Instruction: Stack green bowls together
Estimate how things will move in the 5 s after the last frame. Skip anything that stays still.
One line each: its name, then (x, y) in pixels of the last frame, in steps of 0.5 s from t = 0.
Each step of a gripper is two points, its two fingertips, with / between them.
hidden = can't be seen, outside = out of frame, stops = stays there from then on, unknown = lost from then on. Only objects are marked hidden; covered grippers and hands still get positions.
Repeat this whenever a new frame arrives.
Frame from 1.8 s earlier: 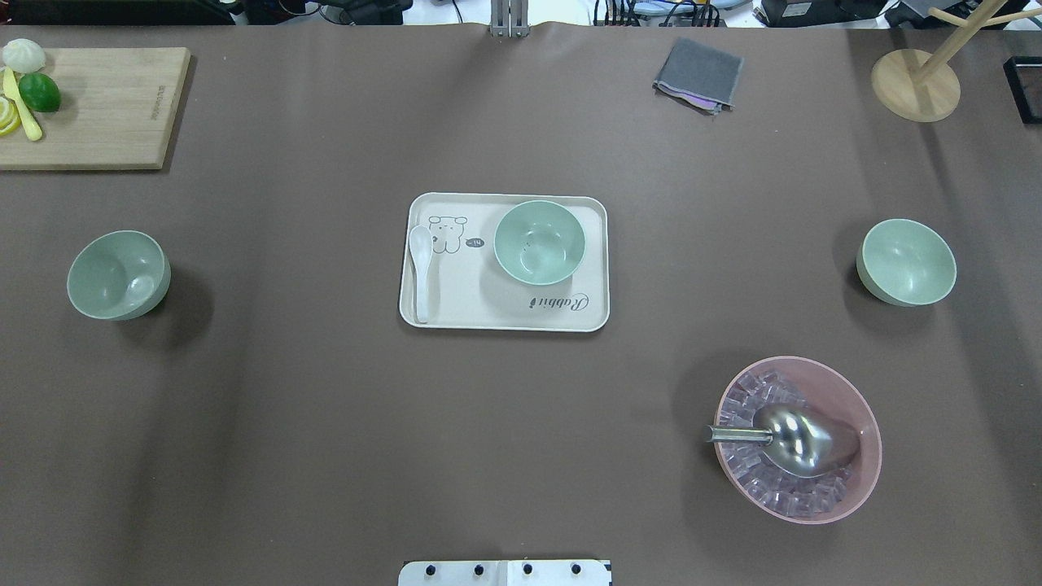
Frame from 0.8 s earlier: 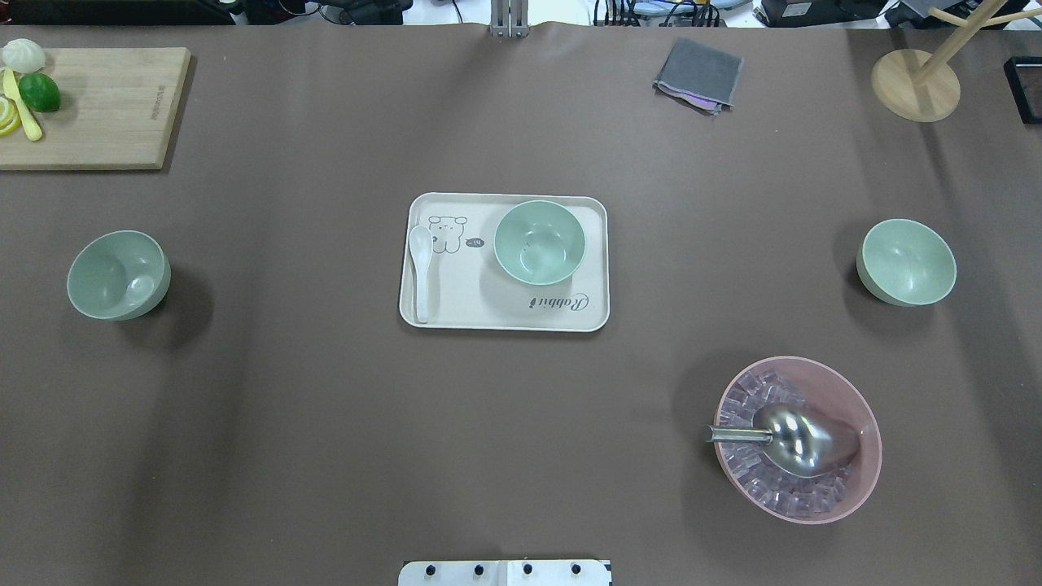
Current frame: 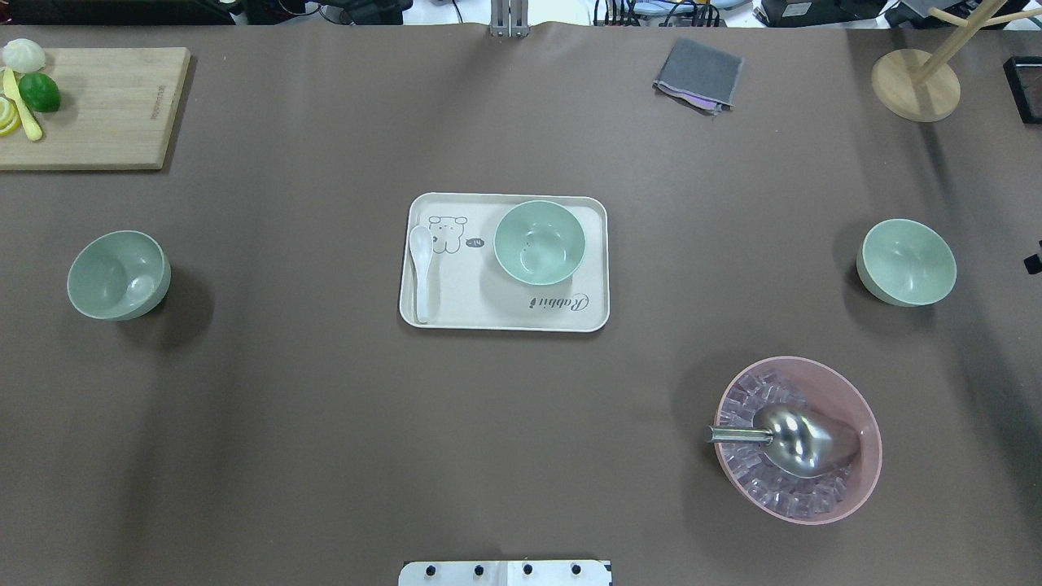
green bowl: (905, 262) (905, 262) (905, 262) (904, 260) (895, 253) (785, 199) (625, 186) (564, 197) (543, 208) (540, 224) (542, 238)
robot's right gripper: (1029, 268)/outside (955, 261)/(1005, 263) (936, 266)/(981, 268) (938, 272)/(959, 273) (935, 262)/(937, 262) (822, 210)/(824, 210) (658, 211)/(660, 213) (598, 225)/(600, 226) (584, 238)/(586, 240) (571, 230)/(583, 237) (595, 183)/(642, 221)

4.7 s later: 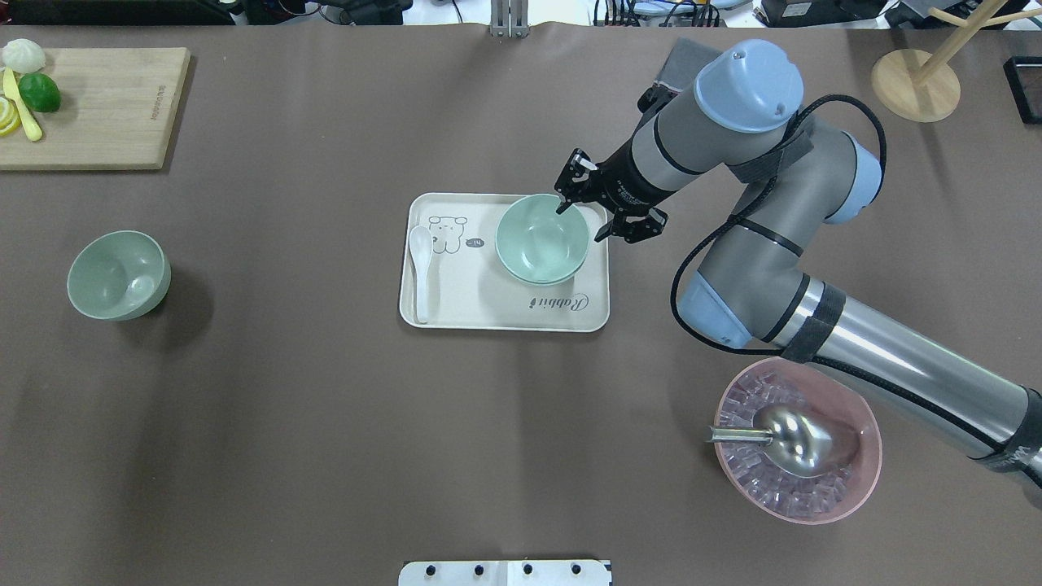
green bowl: (119, 275) (119, 275) (119, 275) (121, 275) (160, 259) (261, 224) (411, 229) (557, 233) (559, 228) (556, 217) (548, 202)
robot's left gripper: outside outside (35, 274)/(84, 272) (70, 280)/(101, 277) (98, 275)/(100, 275) (230, 230)/(232, 229) (410, 223)/(412, 222) (509, 253)/(511, 252) (516, 253)/(518, 252) (509, 237)/(511, 236) (501, 222)/(503, 221)
robot's right gripper: (566, 209)/(598, 233) (654, 178)/(704, 216) (788, 189)/(840, 215) (844, 193)/(898, 213) (869, 193)/(922, 213) (929, 210)/(984, 224) (1005, 241)/outside (1019, 252)/outside stops

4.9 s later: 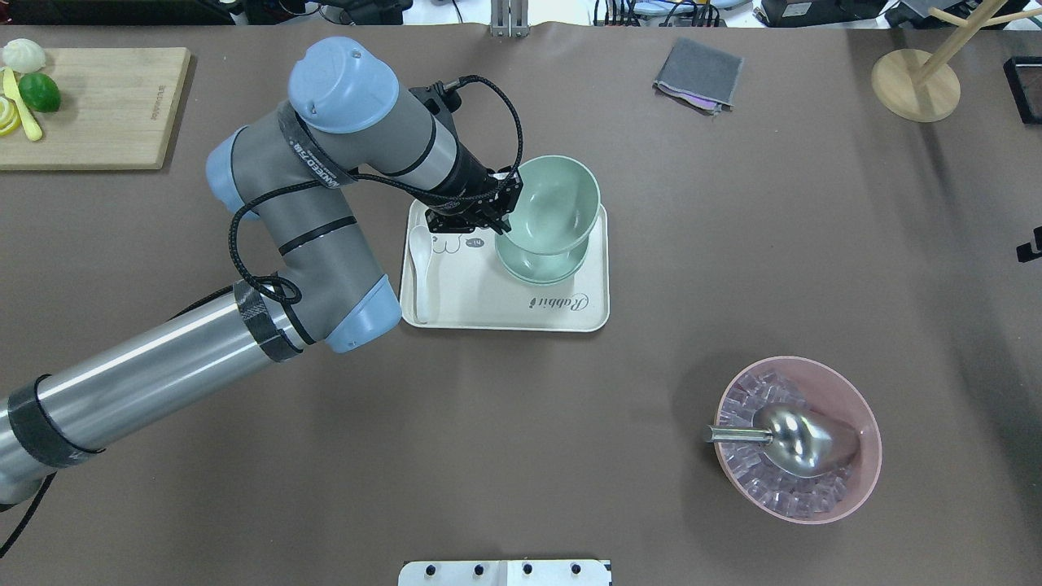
green bowl: (550, 205) (544, 199) (542, 231) stops
robot's left gripper: (503, 226)/(506, 225) (497, 216)/(501, 214) (474, 223)/(519, 200) (345, 215)/(403, 194) (81, 217)/(147, 229) outside outside outside outside stops
robot's right gripper: (1023, 256)/outside (1023, 256)/outside (1021, 254)/outside (1021, 254)/outside outside outside stops

